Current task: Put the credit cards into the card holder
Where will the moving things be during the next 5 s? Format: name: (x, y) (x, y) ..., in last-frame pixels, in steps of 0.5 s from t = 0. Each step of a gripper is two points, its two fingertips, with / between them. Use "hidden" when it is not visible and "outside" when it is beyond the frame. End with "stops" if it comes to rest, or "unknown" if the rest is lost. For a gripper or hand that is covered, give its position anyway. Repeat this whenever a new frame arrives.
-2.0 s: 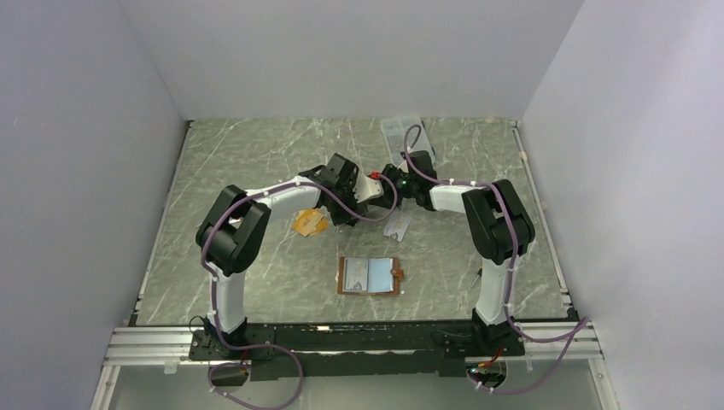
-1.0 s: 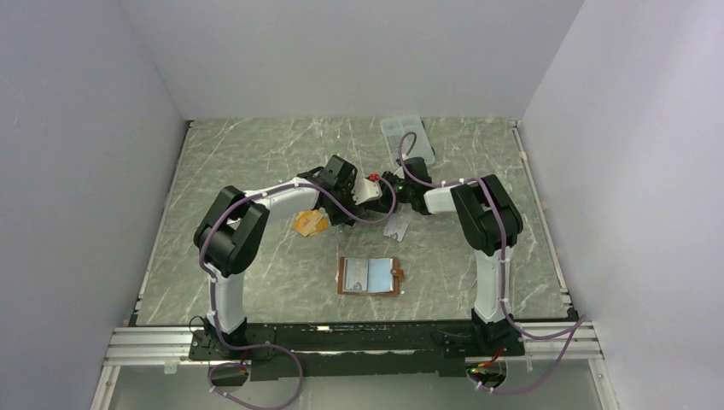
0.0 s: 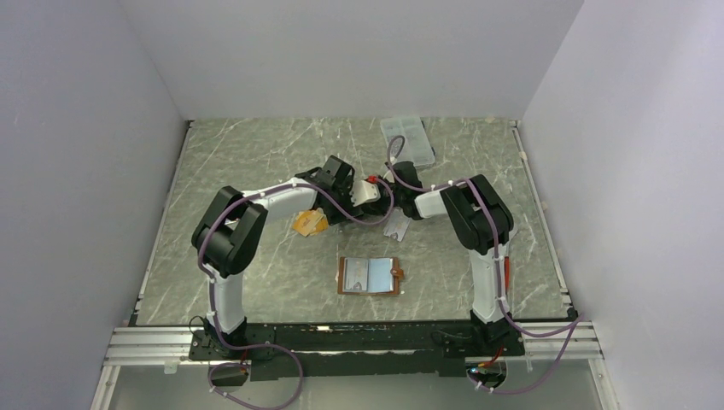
black credit card: hidden (347, 208) hidden hidden hidden hidden hidden (361, 224) (387, 258) (400, 280) (400, 280)
robot's left gripper: (337, 201)/(342, 219) (332, 196)/(339, 214) (322, 190)/(330, 207) (330, 199)/(336, 217) (335, 209)/(336, 214) (337, 211)/(338, 216) (333, 211)/(334, 216) (316, 176)/(328, 202) (309, 198)/(322, 221) (336, 229)/(344, 252) (339, 237)/(345, 263)
robot's right gripper: (350, 208)/(350, 208) (349, 208)/(349, 208) (353, 210)/(353, 210) (354, 212)/(354, 212) (352, 211)/(352, 211) (344, 214)/(347, 216) (345, 217)/(345, 217) (358, 213)/(358, 214) (392, 269)/(392, 269) (402, 282)/(402, 282) (400, 282)/(400, 282)

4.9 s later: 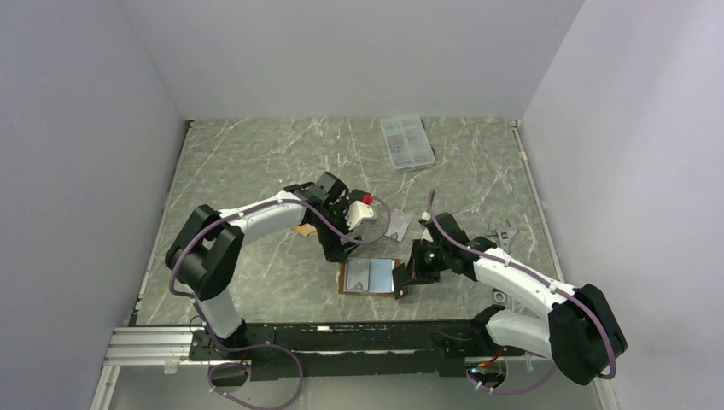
black credit card: (400, 280) (398, 282) (390, 280) (379, 275) (377, 273) (378, 273) hidden (378, 259) (377, 260) (375, 262) (374, 266)
robot's left gripper: (338, 236)/(345, 261) (338, 235)/(345, 261) (338, 236)/(344, 262) (338, 233)/(343, 259) (342, 238)/(342, 266) (346, 259)/(339, 286) (347, 262)/(341, 281) (347, 274)/(344, 286) (345, 268)/(339, 290) (343, 271)/(339, 287) (342, 273)/(339, 286)
robot's right gripper: (401, 282)/(401, 282) (397, 285)/(397, 285) (394, 274)/(395, 274) (375, 275)/(376, 275) (378, 276)/(378, 276) (376, 274)/(377, 274) (383, 271)/(383, 271) (380, 268)/(380, 268) (376, 265)/(376, 265) (375, 268)/(375, 268) (376, 273)/(376, 273)

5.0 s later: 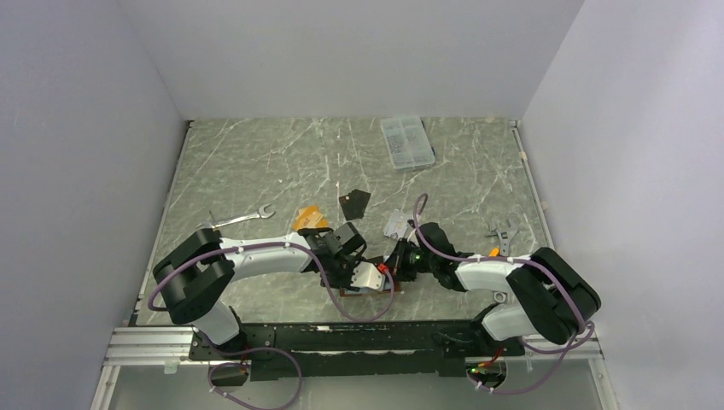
robot's right gripper: (375, 273)/(375, 274) (374, 276)/(375, 276) (374, 277)/(374, 277) (370, 274)/(370, 275) (368, 274)/(368, 274) (366, 273)/(366, 273) (363, 269)/(363, 269) stops

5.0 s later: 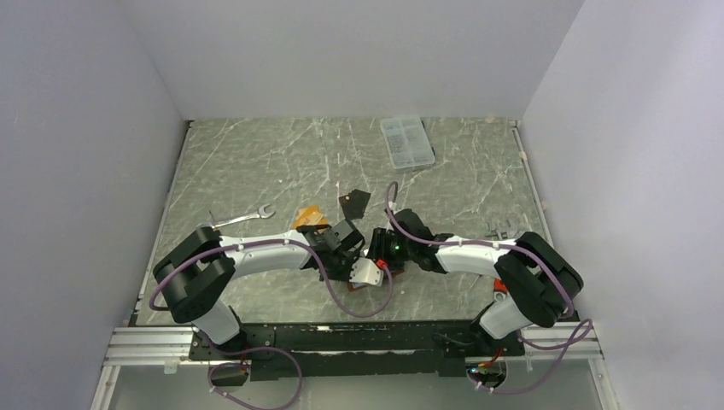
robot's left gripper: (340, 272)/(339, 277) (346, 271)/(346, 272) (352, 270)/(352, 270) (352, 270)/(352, 270) (349, 269)/(349, 269) (345, 267)/(345, 267) (346, 266)/(346, 266) (346, 266)/(346, 266) (346, 265)/(346, 265) (346, 266)/(346, 266) (344, 253)/(344, 253)
robot's right gripper: (362, 265)/(373, 266) (362, 265)/(374, 267) (368, 271)/(383, 273) (376, 277)/(391, 278) (371, 271)/(387, 272) (377, 265)/(389, 267) (386, 262)/(387, 262) (378, 264)/(378, 264) (374, 266)/(374, 266) (376, 265)/(376, 265) (381, 248)/(397, 252)

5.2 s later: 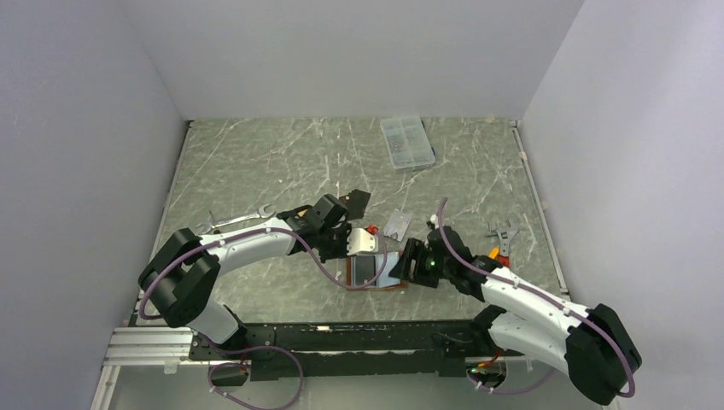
brown leather card holder: (377, 271) (373, 269) (368, 266) (370, 255) (368, 242) (360, 230) (356, 238) (359, 249) stops
black credit card: (364, 270) (361, 270) (356, 266) (360, 257) (356, 245) (348, 232) (347, 239) hidden hidden hidden hidden
robot's left gripper: (344, 254)/(344, 254) (344, 256)/(344, 256) (344, 260)/(344, 260) (336, 239)/(337, 239) (334, 214)/(335, 215) (346, 229)/(346, 229) (344, 225)/(344, 225) (345, 234)/(345, 234) (355, 235)/(355, 235) (361, 245)/(361, 245) (361, 245)/(361, 245)
robot's right gripper: (390, 273)/(408, 279) (383, 273)/(397, 279) (384, 272)/(384, 272) (386, 258)/(386, 258) (385, 247)/(386, 247) (378, 231)/(378, 231) (374, 243)/(374, 243) (366, 254)/(366, 254) (362, 259)/(368, 263) (367, 261)/(380, 263) (374, 257)/(388, 256)

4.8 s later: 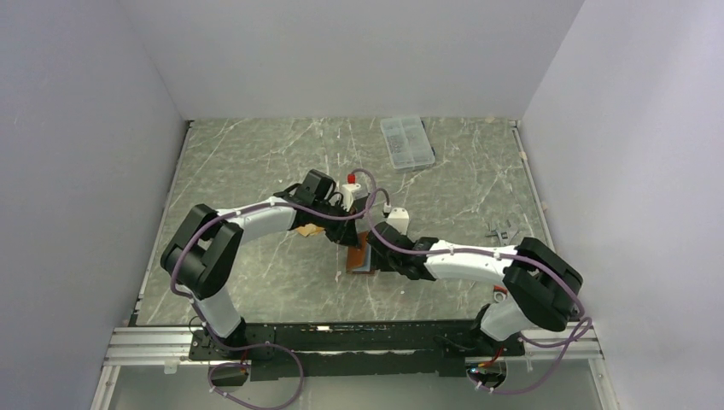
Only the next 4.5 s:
robot's left gripper: (360, 246)/(360, 246) (358, 249)/(358, 249) (357, 242)/(357, 242) (360, 240)/(360, 240) (361, 242)/(361, 242) (358, 246)/(358, 246) (355, 254)/(355, 254) (356, 255)/(356, 255) (356, 244)/(357, 248) (320, 202)/(329, 223)
robot's right gripper: (373, 258)/(388, 258) (374, 250)/(385, 250) (389, 267)/(404, 263) (374, 268)/(391, 259) (373, 257)/(385, 251) (374, 249)/(375, 249) (387, 250)/(387, 250) (386, 249)/(390, 250) (378, 238)/(389, 241) (352, 219)/(365, 219)

